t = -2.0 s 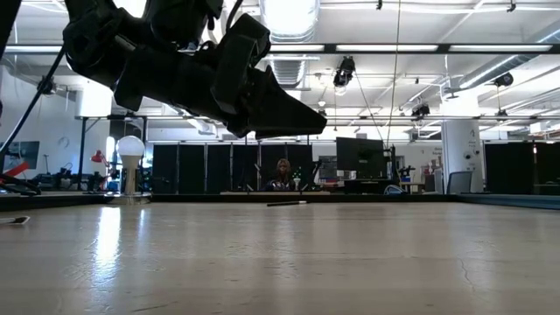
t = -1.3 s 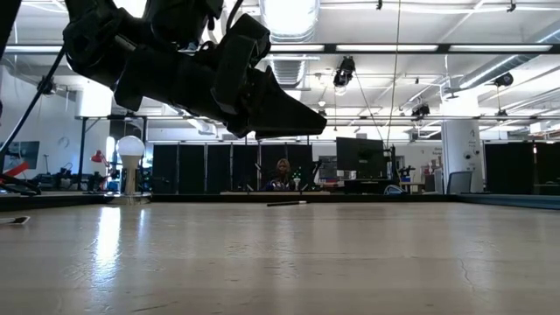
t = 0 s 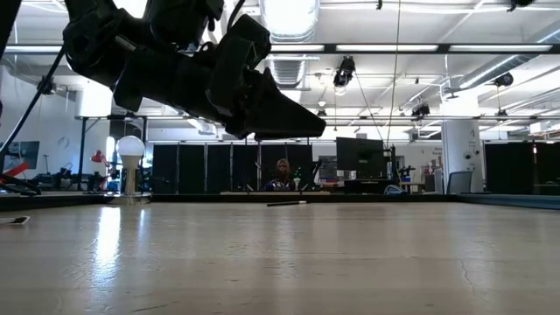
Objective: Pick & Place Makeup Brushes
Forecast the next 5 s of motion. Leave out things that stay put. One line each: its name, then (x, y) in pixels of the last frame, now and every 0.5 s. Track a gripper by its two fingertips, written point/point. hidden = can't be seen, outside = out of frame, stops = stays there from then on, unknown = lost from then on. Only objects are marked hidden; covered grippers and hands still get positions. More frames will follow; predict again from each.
black makeup brush with silver ferrule: (10, 220) (10, 220) (10, 220) (10, 220) (10, 216) (9, 205) (38, 160) (96, 119) (184, 94) (237, 63) (250, 54)
robot's left gripper: (315, 128)/(318, 125) (289, 146)/(289, 146) (169, 158)/(169, 158) (23, 191)/(29, 191) (14, 212)/(21, 214) outside (76, 146)/(76, 146) (167, 73)/(167, 73) (223, 1)/(223, 1) outside outside
robot's right gripper: outside (349, 29)/(349, 29) (317, 47)/(317, 47) (312, 44)/(312, 44) (312, 44)/(312, 44) (312, 45)/(312, 45) (312, 45)/(312, 45) (312, 46)/(312, 46) (323, 37)/(323, 38) (291, 25)/(288, 42) outside/(264, 12)

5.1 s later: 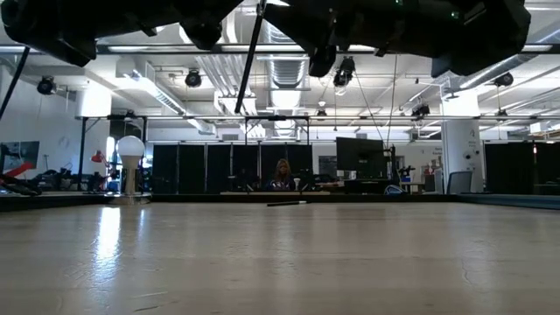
robot's left gripper: outside outside (262, 8)/(262, 4) (263, 16)/(264, 12) (264, 21)/(265, 18) (265, 24)/(266, 21) (265, 28)/(266, 25) (265, 29)/(266, 26) (265, 32)/(266, 29) stops
robot's right gripper: outside/(262, 6) (257, 2)/(257, 3) outside outside outside outside outside outside outside outside outside

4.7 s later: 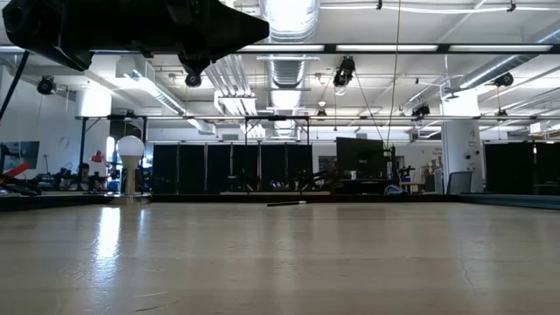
slim black makeup brush: (288, 203) (288, 203) (288, 203) (288, 203) (288, 203) (288, 203) (288, 203) (289, 203) (270, 204) (242, 172) (246, 82)
robot's left gripper: (265, 33)/(266, 30) (265, 35)/(266, 32) (265, 38)/(266, 35) (265, 41)/(266, 38) (266, 96)/(266, 96) (244, 161)/(244, 161) (259, 196)/(263, 196) (265, 204)/(268, 204) (247, 207)/(247, 207) (209, 184)/(209, 184) (227, 99)/(227, 99)
robot's right gripper: outside outside outside outside outside (371, 84)/(371, 84) (340, 88)/(340, 88) (339, 88)/(339, 88) (345, 106)/(345, 106) (347, 93)/(347, 93) (307, 66)/(307, 70)

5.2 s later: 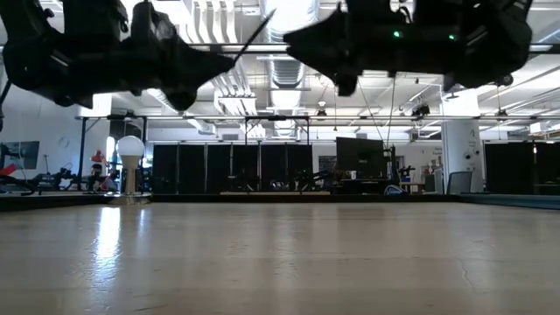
slim black makeup brush: (255, 36) (254, 4) (253, 4) (302, 19) hidden hidden hidden hidden hidden hidden hidden
robot's left gripper: (232, 67)/(232, 67) (239, 30)/(239, 30) (240, 33)/(240, 33) (243, 62)/(243, 58) (243, 68)/(243, 64) (243, 77)/(242, 73) (243, 81)/(242, 77) (243, 82)/(242, 78) (242, 88)/(242, 84) (243, 91)/(243, 90) (242, 94)/(242, 94)
robot's right gripper: (287, 39)/(289, 49) outside outside outside outside outside outside outside outside (515, 13)/(515, 13) (378, 43)/(378, 43)

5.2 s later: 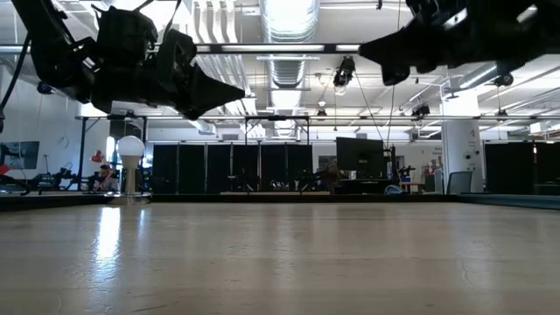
robot's left gripper: (241, 94)/(241, 94) (204, 110)/(204, 110) (185, 110)/(185, 110) (174, 110)/(174, 110) (158, 99)/(158, 99) (148, 99)/(148, 99) stops
robot's right gripper: (360, 48)/(360, 48) (376, 77)/(376, 77) (404, 81)/(404, 81) (403, 75)/(403, 75) (408, 67)/(408, 67) (425, 66)/(425, 66) (427, 93)/(427, 93) stops

